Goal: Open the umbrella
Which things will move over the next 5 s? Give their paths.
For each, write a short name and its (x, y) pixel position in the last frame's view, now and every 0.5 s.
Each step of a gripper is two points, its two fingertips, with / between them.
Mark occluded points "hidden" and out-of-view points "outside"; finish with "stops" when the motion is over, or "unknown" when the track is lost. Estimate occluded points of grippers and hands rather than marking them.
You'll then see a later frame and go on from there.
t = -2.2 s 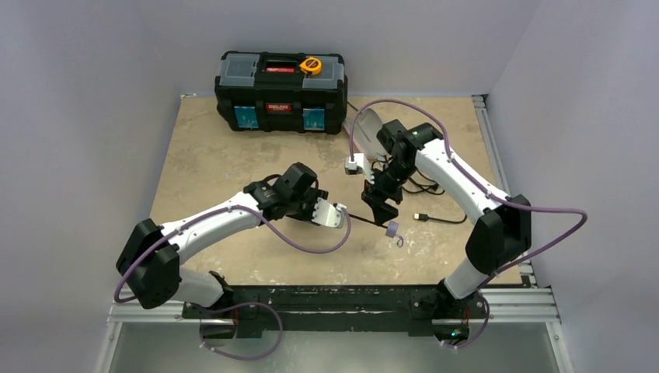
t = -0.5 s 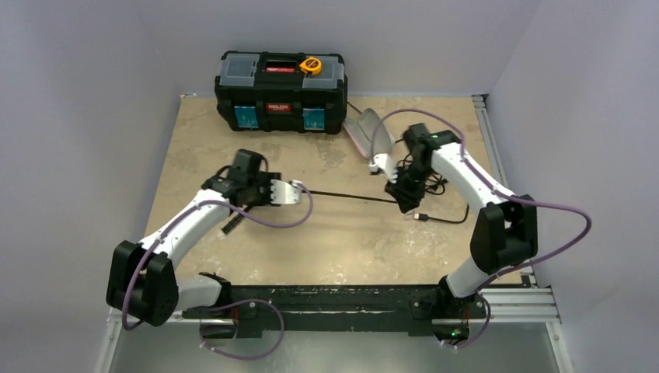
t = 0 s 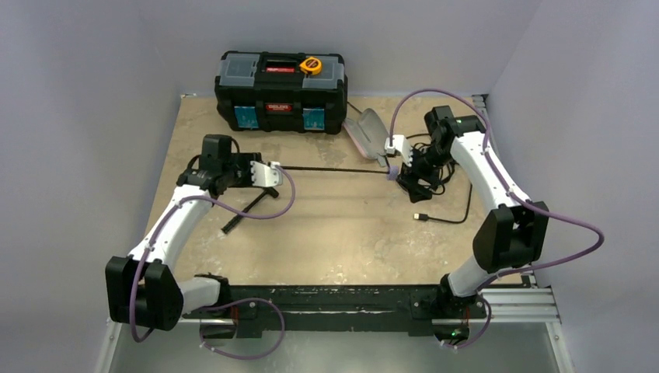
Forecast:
lavender umbrella with black lining: (297, 168) (309, 168) (309, 165) (317, 156) (329, 148) (336, 157) (350, 169) (350, 177) (348, 186) (343, 187) (340, 189)
robot's left gripper: (247, 162)/(248, 173) (264, 149)/(263, 160) (286, 139)/(284, 149) (283, 134)/(281, 158) (247, 143)/(271, 174) (258, 135)/(276, 173) (278, 144)/(292, 171) (294, 180)/(296, 185) (288, 183)/(289, 186) (283, 185)/(283, 189) (280, 185)/(281, 190)
robot's right gripper: (410, 201)/(413, 181) (358, 191)/(365, 165) (323, 185)/(329, 172) (314, 178)/(314, 178) (329, 160)/(329, 160) (345, 167)/(345, 166) (362, 159)/(363, 159) (356, 163)/(356, 163) (338, 182)/(344, 145) (320, 211)/(319, 172) (316, 193)/(316, 188)

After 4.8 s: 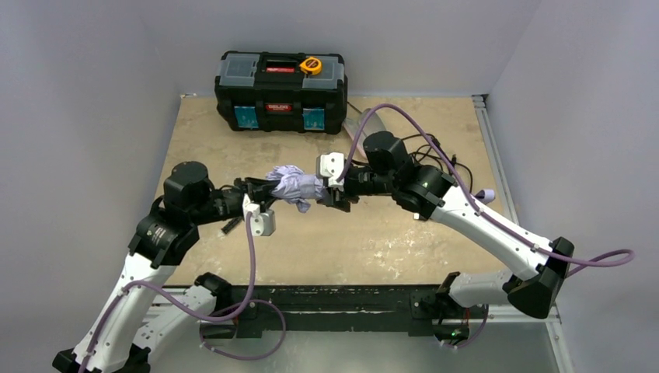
robot's left gripper: (281, 184)/(282, 188) (274, 163)/(278, 190) (298, 166)/(299, 176) (300, 176)/(301, 187) (303, 182)/(304, 190) (306, 191)/(306, 191) (306, 226)/(306, 226) (302, 184)/(302, 204) (313, 168)/(315, 183) (317, 181)/(317, 189) (316, 193)/(316, 193)
robot's right gripper: (316, 201)/(316, 181) (320, 197)/(321, 189) (321, 194)/(322, 187) (317, 196)/(318, 188) (319, 197)/(319, 189) (319, 201)/(319, 193) (325, 161)/(329, 155) (330, 179)/(332, 172) (326, 188)/(327, 180) (329, 193)/(330, 185) (328, 196)/(330, 188)

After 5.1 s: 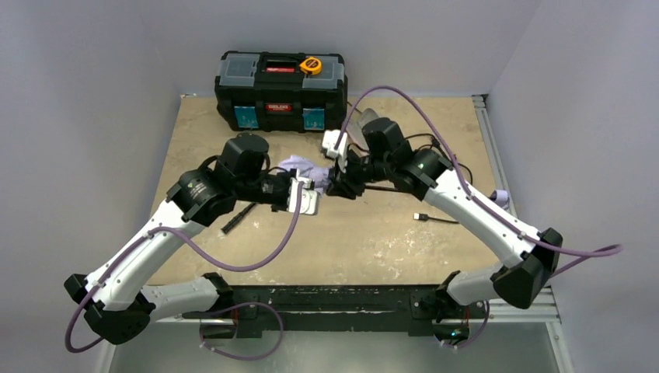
lavender umbrella with black lining: (345, 180) (345, 163) (348, 185) (360, 183) (336, 191) (322, 193) (312, 188) (307, 185) (314, 178) (333, 158) (324, 170)
robot's left gripper: (316, 198)/(316, 198) (300, 230)/(300, 230) (285, 154)/(296, 193) (312, 180)/(316, 204) (294, 178)/(294, 178) (291, 170)/(291, 170) (281, 164)/(281, 164) (277, 158)/(277, 158) (281, 156)/(281, 156) (245, 135)/(247, 139) (285, 156)/(290, 180)
robot's right gripper: (328, 189)/(329, 182) (328, 170)/(331, 164) (333, 189)/(334, 181) (342, 186)/(342, 179) (340, 198)/(346, 167) (351, 217)/(359, 190) (351, 209)/(355, 198) (348, 199)/(352, 177) (340, 190)/(340, 190) (352, 187)/(353, 186) (332, 187)/(332, 187)

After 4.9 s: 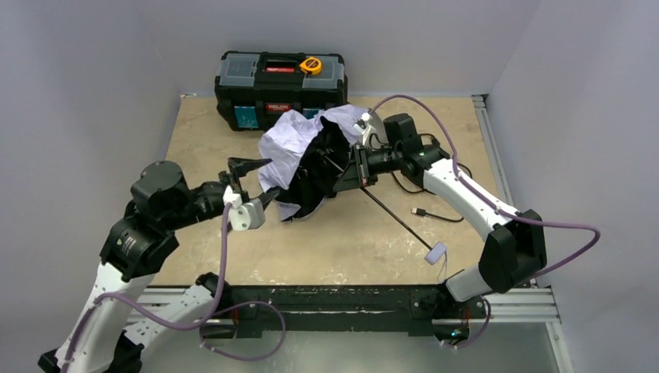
lavender umbrella with black lining: (324, 170) (322, 171) (320, 173) (315, 189) (324, 191) (334, 191) (342, 191) (349, 193) (367, 209) (356, 210) (347, 211)
robot's left gripper: (272, 161)/(279, 186) (329, 154)/(326, 173) (323, 154)/(322, 155) (310, 167)/(310, 168) (295, 130)/(296, 130) (319, 139)/(320, 139) (328, 148)/(328, 149) (299, 169)/(306, 188) (283, 183)/(290, 205) (310, 157)/(318, 182) (336, 145)/(345, 165)
robot's right gripper: (335, 189)/(335, 189) (330, 184)/(330, 184) (330, 186)/(330, 186) (333, 135)/(335, 134) (395, 82)/(405, 81) (338, 112)/(346, 92) (326, 95)/(326, 95) (330, 101)/(330, 101) (341, 152)/(341, 152) (340, 145)/(340, 144) (341, 133)/(341, 133)

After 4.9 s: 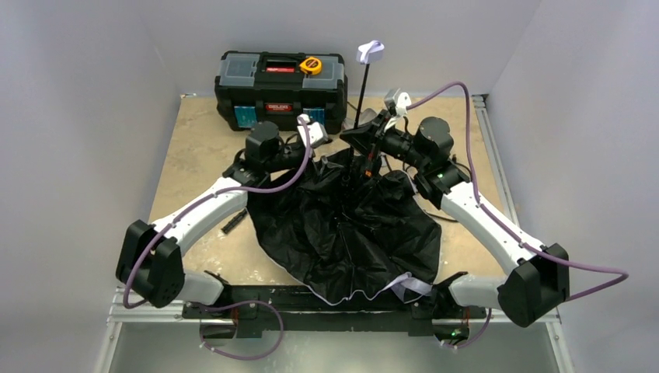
lavender umbrella with black lining: (347, 211) (348, 209) (348, 206) (335, 196) (322, 181) (303, 164) (283, 148) (268, 128) (262, 110) (259, 98) (262, 95)
black hammer: (250, 206) (250, 206) (250, 206) hidden hidden hidden hidden (249, 204) (247, 197) stops
robot's left gripper: (331, 142)/(342, 165) (347, 161)/(350, 167) (350, 160)/(352, 166) (337, 150)/(340, 156) (325, 153)/(327, 160) (315, 154)/(316, 155) (287, 155)/(288, 156) (262, 120)/(262, 121) (249, 92)/(249, 93) (246, 89)/(246, 90) (246, 81)/(245, 84)
robot's right gripper: (341, 134)/(341, 134) (342, 124)/(342, 124) (344, 117)/(344, 117) (343, 110)/(343, 110) (338, 107)/(338, 107) (340, 120)/(350, 110) (381, 171)/(395, 133) (373, 115)/(389, 70) (352, 181)/(355, 154) (361, 183)/(361, 183) (358, 178)/(358, 178)

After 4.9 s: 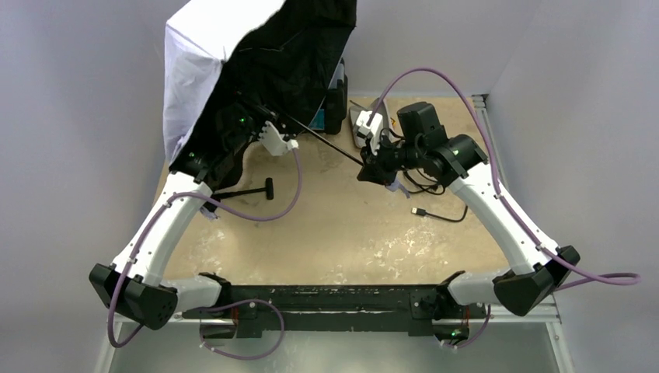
lavender umbrella with black lining: (263, 95) (257, 95) (245, 95) (229, 118) (222, 138) (221, 142) (212, 126) (215, 124) (219, 129) (219, 123) (223, 115)
robot's left gripper: (246, 83)/(245, 86) (240, 62)/(240, 65) (226, 56)/(225, 58) (200, 73)/(196, 87) (227, 93)/(219, 114) (215, 107)/(211, 122) (199, 83)/(198, 91) (207, 85)/(206, 89) (209, 80)/(208, 84) (212, 89)/(212, 110) (203, 94)/(203, 113)
robot's right gripper: (358, 179)/(358, 179) (355, 172)/(355, 172) (348, 160)/(348, 160) (343, 171)/(343, 171) (344, 188)/(344, 188) (346, 191)/(346, 191) (337, 182)/(339, 177) (321, 182)/(328, 157) (313, 191)/(314, 186) (314, 180)/(314, 180) (311, 176)/(311, 176)

